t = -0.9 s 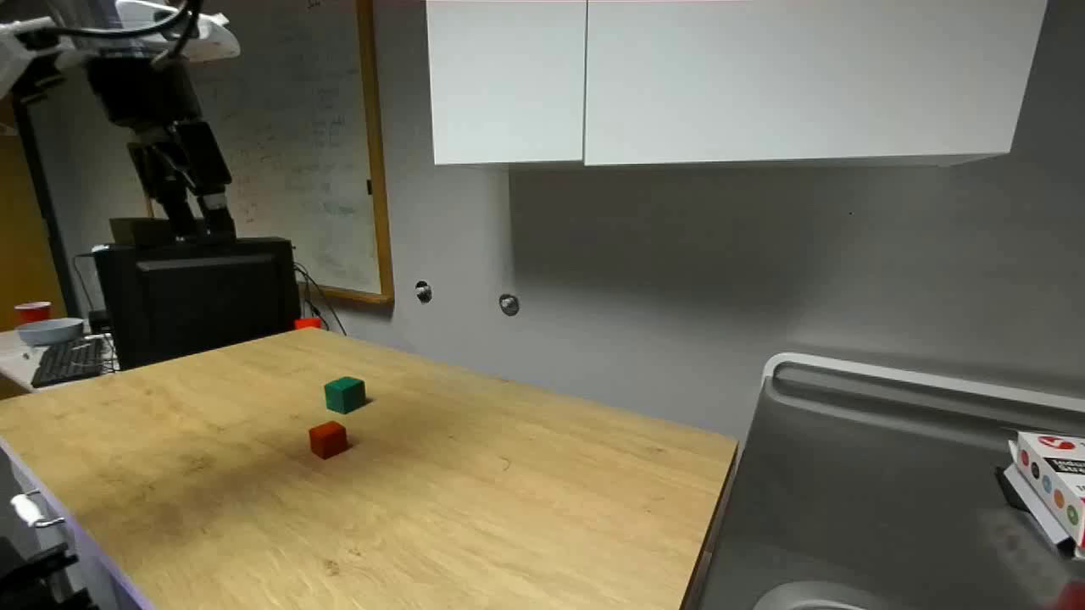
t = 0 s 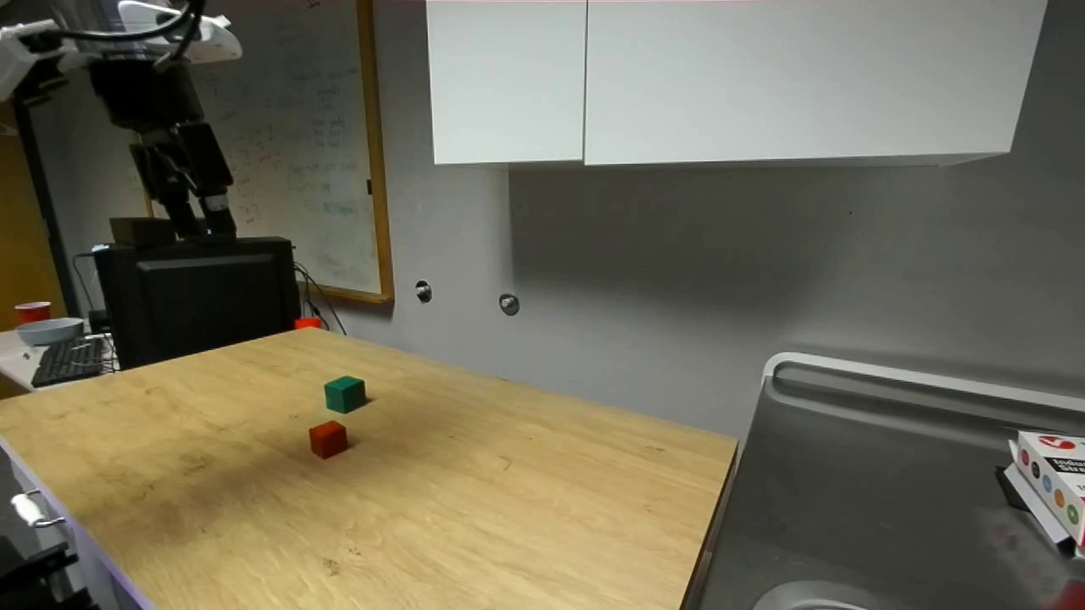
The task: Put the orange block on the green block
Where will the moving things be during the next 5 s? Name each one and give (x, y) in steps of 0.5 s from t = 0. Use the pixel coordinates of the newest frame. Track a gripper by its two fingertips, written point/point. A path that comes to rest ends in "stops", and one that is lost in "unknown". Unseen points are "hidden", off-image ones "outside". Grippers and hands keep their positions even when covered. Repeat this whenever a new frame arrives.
orange block: (329, 439) (329, 439) (329, 439) (329, 439) (329, 439) (331, 438) (340, 430) (355, 393) (348, 368) (339, 363) (337, 373)
gripper: (224, 236)/(192, 238) (267, 283)/(232, 279) (314, 356)/(280, 341) (326, 418)/(292, 396) (339, 441)/(305, 419) (340, 458)/(315, 441) (349, 445)/(333, 435) (368, 402)/(350, 396) (359, 376)/(340, 373) (349, 370)/(329, 368) (348, 381)/(328, 379)

